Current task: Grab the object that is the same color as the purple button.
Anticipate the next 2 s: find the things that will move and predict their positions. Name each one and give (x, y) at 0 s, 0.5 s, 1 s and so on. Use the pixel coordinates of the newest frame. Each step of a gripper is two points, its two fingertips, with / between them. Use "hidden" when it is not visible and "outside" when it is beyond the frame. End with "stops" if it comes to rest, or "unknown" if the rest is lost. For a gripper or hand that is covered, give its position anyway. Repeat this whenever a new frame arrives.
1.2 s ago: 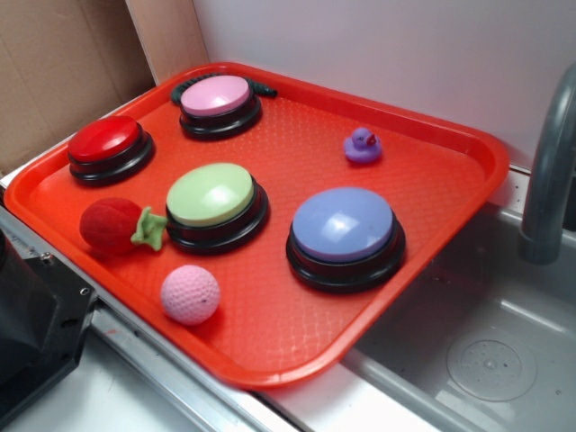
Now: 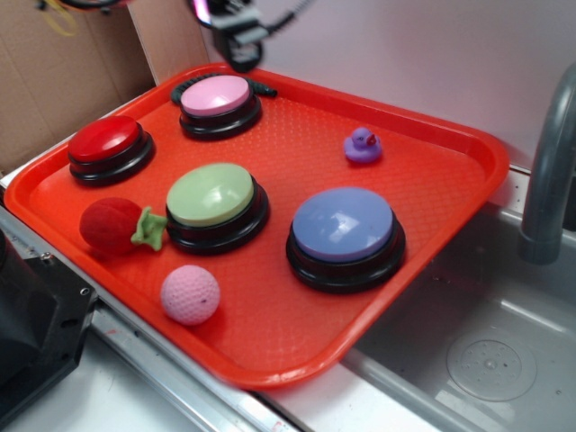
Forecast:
robot's right gripper: (218, 30)/(245, 64) (299, 83)/(324, 120) (333, 121)/(364, 158) (363, 132)/(393, 157) (367, 149)/(388, 166)

